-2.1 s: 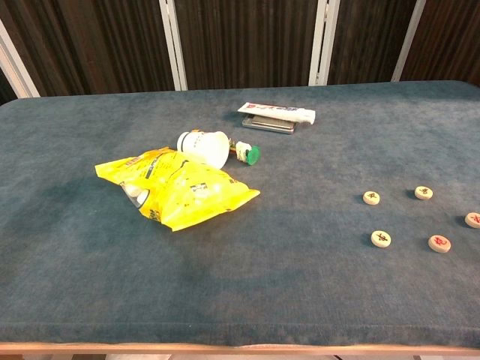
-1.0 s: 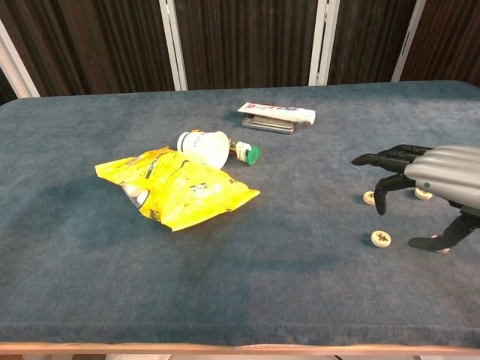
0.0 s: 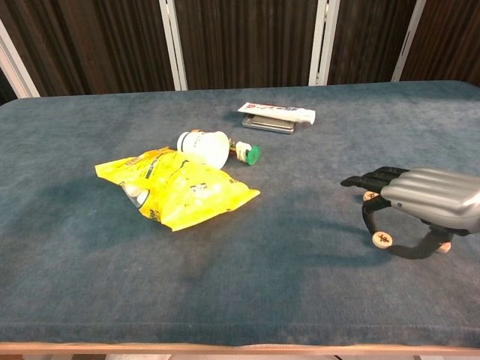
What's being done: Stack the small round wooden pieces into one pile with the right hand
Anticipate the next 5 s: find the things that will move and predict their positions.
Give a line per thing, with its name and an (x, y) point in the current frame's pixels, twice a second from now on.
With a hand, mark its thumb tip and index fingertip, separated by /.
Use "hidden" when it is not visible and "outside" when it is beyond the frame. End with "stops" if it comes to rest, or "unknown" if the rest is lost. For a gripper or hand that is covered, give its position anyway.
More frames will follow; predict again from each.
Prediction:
round wooden piece with black character: (383, 240) (382, 235) (377, 189) (376, 191) stops
round wooden piece with black character: hidden hidden (424, 193) (424, 193) (424, 193) (424, 193) (424, 193) (424, 193) (422, 192) (412, 182) (378, 177)
right robot hand: (388, 248)/(373, 233) (389, 244)/(374, 227) (381, 198)/(371, 183) (380, 199)/(371, 184) (380, 200)/(369, 186) (395, 196)/(380, 179) (421, 193)/(401, 171) (432, 200)/(419, 184) (425, 201)/(415, 188) (413, 191)/(405, 176) (379, 186)/(371, 173)

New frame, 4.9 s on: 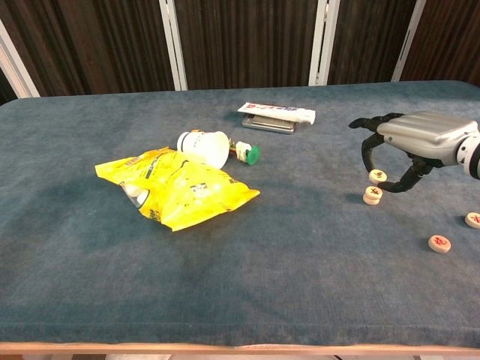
round wooden piece with black character: (378, 176) (377, 182) (379, 186) stops
round wooden piece with red character: (439, 244) (439, 244) (439, 244) (439, 244) (439, 244) (439, 244) (439, 241) (415, 213) (380, 178) (379, 176) (379, 181)
right robot hand: (379, 185)/(371, 172) (379, 191)/(371, 177) (380, 195)/(372, 182) (388, 190)/(365, 164) (436, 237)/(401, 207) (452, 254)/(426, 232) (443, 252)/(429, 236) (418, 223)/(406, 207) (381, 186)/(372, 173) (379, 184)/(371, 171) (380, 188)/(371, 174)

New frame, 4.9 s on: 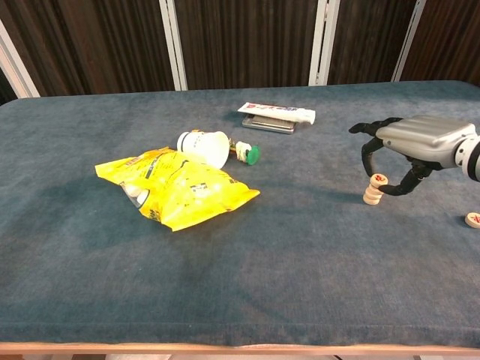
round wooden piece with red character: (474, 220) (474, 220) (474, 220) (474, 220) (475, 221) (477, 223) (466, 205) (421, 181) (381, 171) (380, 176) (381, 178)
right robot hand: (379, 188)/(371, 175) (385, 184)/(372, 167) (427, 191)/(409, 171) (472, 217)/(456, 197) (478, 229)/(467, 212) (478, 231)/(469, 217) (468, 213)/(457, 199) (421, 189)/(413, 175) (382, 180)/(374, 166) (382, 184)/(373, 170) (389, 185)/(375, 165)

